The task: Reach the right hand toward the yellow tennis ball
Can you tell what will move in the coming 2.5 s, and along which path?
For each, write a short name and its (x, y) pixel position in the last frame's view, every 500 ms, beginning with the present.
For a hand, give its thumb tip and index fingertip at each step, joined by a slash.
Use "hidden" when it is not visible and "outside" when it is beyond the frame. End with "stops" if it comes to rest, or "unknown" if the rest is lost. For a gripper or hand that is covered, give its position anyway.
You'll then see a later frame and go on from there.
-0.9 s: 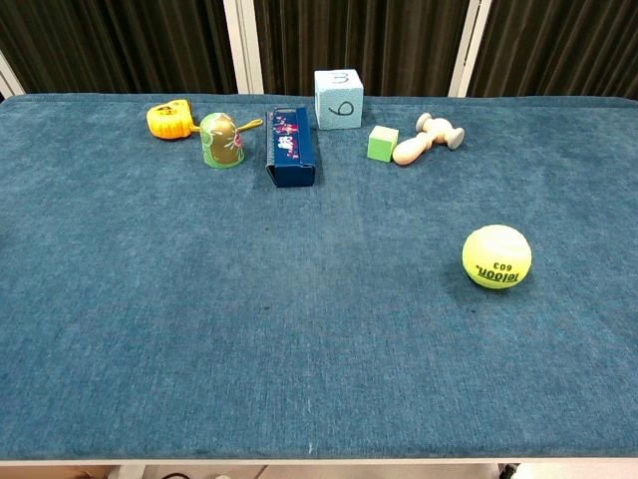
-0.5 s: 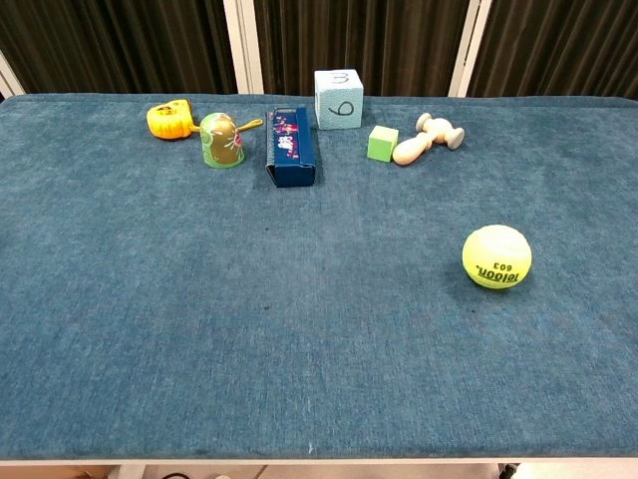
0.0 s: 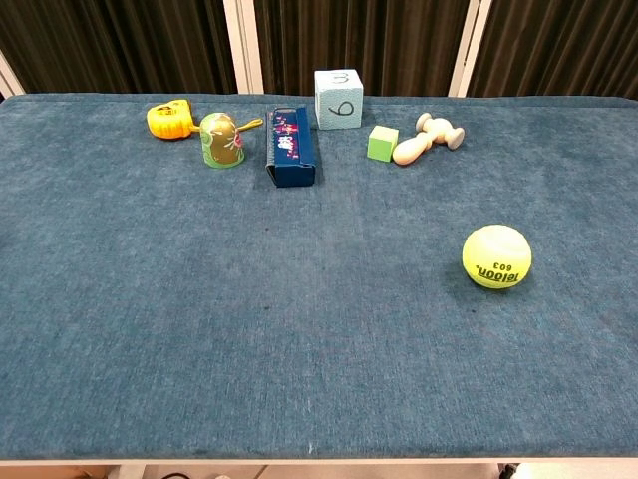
yellow tennis ball: (496, 256) (496, 256) (496, 256) (522, 205) (566, 120) (609, 35)
right robot hand: outside (570, 259)/(506, 154) (539, 277)/(473, 176) outside outside outside

